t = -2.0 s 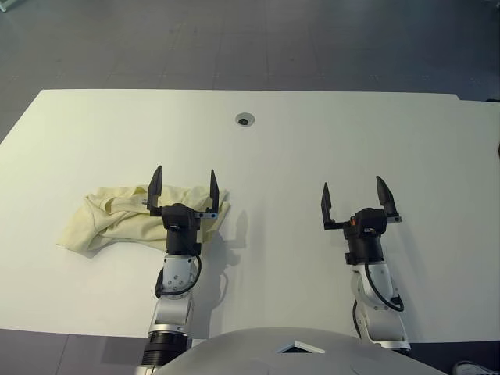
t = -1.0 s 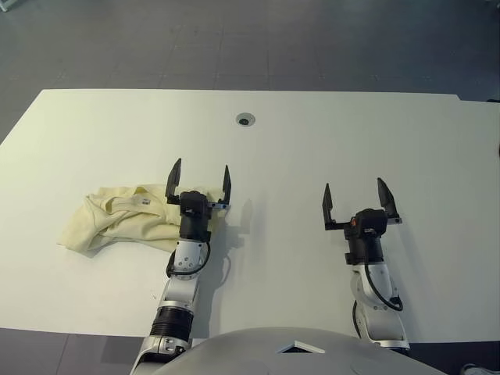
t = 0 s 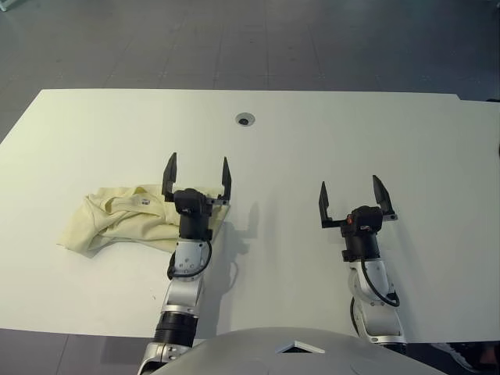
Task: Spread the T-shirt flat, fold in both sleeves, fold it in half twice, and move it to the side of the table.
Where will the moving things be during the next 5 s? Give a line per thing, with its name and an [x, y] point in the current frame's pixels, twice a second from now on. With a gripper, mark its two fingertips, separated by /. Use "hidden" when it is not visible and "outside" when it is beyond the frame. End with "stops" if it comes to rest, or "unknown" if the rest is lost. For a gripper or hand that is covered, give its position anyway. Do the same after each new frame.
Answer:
pale yellow T-shirt: [148, 219] [148, 219] [149, 219] [150, 219] [158, 219] [190, 223] [236, 230] [268, 241] [284, 250] [294, 257] [293, 257]
left gripper: [175, 152]/[225, 156] [109, 116]/[166, 121] [79, 141]/[134, 150] [49, 167]/[102, 178] [43, 179]/[92, 195] [85, 175]/[127, 195] [138, 169]/[174, 189] [175, 170]/[209, 189] [192, 178]/[225, 197] [196, 183]/[230, 201] [159, 171]/[202, 182]
right gripper: [323, 180]/[373, 174] [324, 184]/[374, 179] [327, 185]/[378, 180] [330, 186]/[381, 181] [331, 186]/[383, 181] [331, 185]/[383, 180] [331, 182]/[383, 176] [336, 185]/[389, 177] [321, 213]/[364, 190] [305, 245]/[336, 207] [305, 270]/[328, 229]

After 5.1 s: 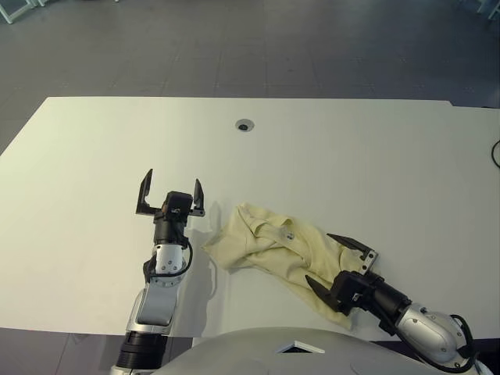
left gripper: [152, 169]/[197, 178] [143, 170]/[190, 179] [147, 170]/[193, 180] [150, 171]/[196, 180] [151, 170]/[197, 180] [153, 172]/[199, 181] [154, 174]/[200, 182] [155, 174]/[200, 183] [156, 175]/[201, 184] [159, 176]/[204, 185] [163, 177]/[206, 186]
right gripper: [305, 275]/[327, 234] [318, 269]/[334, 235] [323, 258]/[338, 229] [316, 262]/[335, 222] [315, 267]/[330, 227] [322, 263]/[339, 224] [328, 263]/[344, 224] [320, 270]/[331, 233] [325, 258]/[335, 227] [325, 251]/[331, 232] [322, 249]/[320, 239]

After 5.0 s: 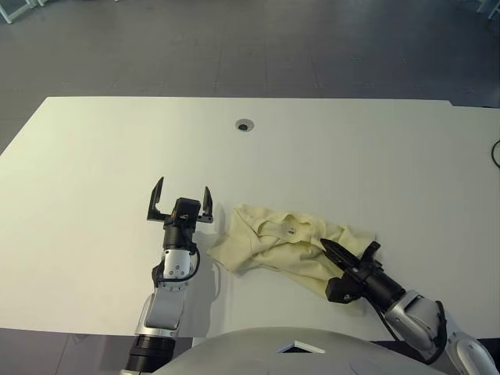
pale yellow T-shirt: [297, 252] [297, 251] [298, 249] [299, 247] [301, 246] [301, 240] [298, 228] [297, 135] [297, 107] [297, 101] [295, 107]
left gripper: [163, 177]/[206, 186] [190, 129]/[242, 140] [218, 102]/[258, 148] [234, 138]/[258, 171] [250, 174]/[259, 195] [256, 186]/[256, 197] [247, 163]/[247, 170] [236, 59]/[237, 63] [231, 49]/[232, 54] [228, 68]/[228, 73] [227, 101]/[226, 107]
right gripper: [322, 249]/[320, 239] [326, 235]/[325, 226] [325, 215]/[327, 208] [330, 208]/[333, 202] [336, 200]/[339, 195] [342, 190]/[346, 185] [349, 174]/[354, 169] [353, 62]/[360, 57] [357, 37]/[364, 31] [361, 40]/[367, 32] [362, 63]/[365, 55]

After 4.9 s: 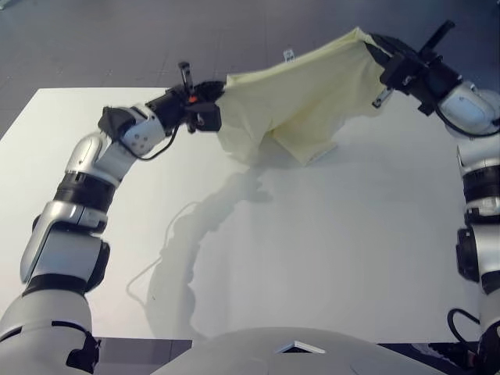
pale yellow T-shirt: [297, 97] [290, 149] [283, 202] [284, 224] [284, 229] [285, 230] [285, 230] [285, 228] [285, 226] stops
left gripper: [226, 83]/[225, 89] [231, 173]/[230, 178] [237, 262]/[236, 267] [242, 285]/[237, 294] [255, 264]/[247, 293] [225, 201]/[222, 242] [218, 188]/[218, 228] [215, 184]/[217, 224] [204, 189]/[206, 229] [193, 194]/[196, 234] [181, 200]/[186, 240]
right gripper: [365, 42]/[369, 34] [349, 149]/[348, 140] [332, 255]/[328, 247] [335, 302]/[329, 281] [347, 290]/[341, 247] [335, 221]/[349, 172] [324, 190]/[345, 153] [319, 172]/[340, 137] [324, 162]/[343, 128] [326, 155]/[343, 120] [325, 150]/[341, 112]

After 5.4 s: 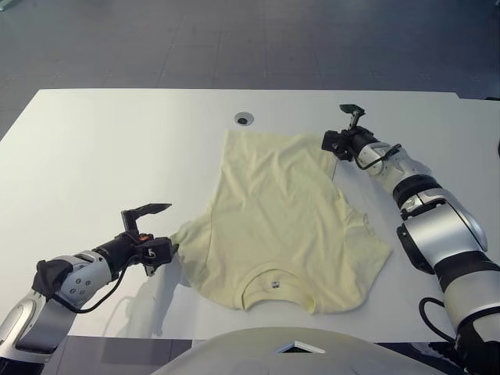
pale yellow T-shirt: [280, 226] [280, 227] [281, 227] [281, 227] [280, 227] [277, 228] [271, 231] [267, 232] stops
left gripper: [172, 205]/[179, 245] [156, 184]/[172, 227] [162, 148]/[186, 195] [217, 123]/[234, 164] [238, 112]/[249, 152] [231, 114]/[241, 155] [222, 119]/[232, 161] [205, 126]/[219, 166] [178, 133]/[203, 172] [154, 179]/[186, 204] [141, 238]/[173, 245]
right gripper: [324, 145]/[339, 105] [321, 120]/[340, 79] [325, 149]/[354, 112] [349, 218]/[369, 176] [367, 250]/[380, 207] [372, 247]/[387, 204] [373, 236]/[392, 193] [364, 228]/[384, 186] [339, 225]/[359, 185] [329, 224]/[356, 188] [329, 225]/[365, 193]

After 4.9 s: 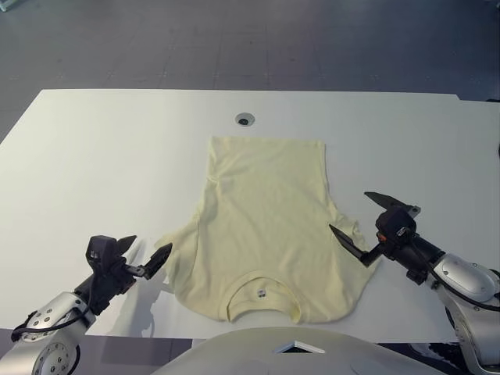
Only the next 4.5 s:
pale yellow T-shirt: [266, 233] [266, 233] [267, 233] [269, 232] [273, 232] [275, 232] stops
left gripper: [137, 236]/[173, 243] [153, 241]/[173, 245] [160, 240]/[164, 243] [180, 228]/[181, 231] [213, 226]/[214, 228] [235, 234]/[239, 240] [224, 222]/[236, 234] [204, 203]/[219, 217] [223, 208]/[228, 213] [239, 209]/[240, 213]

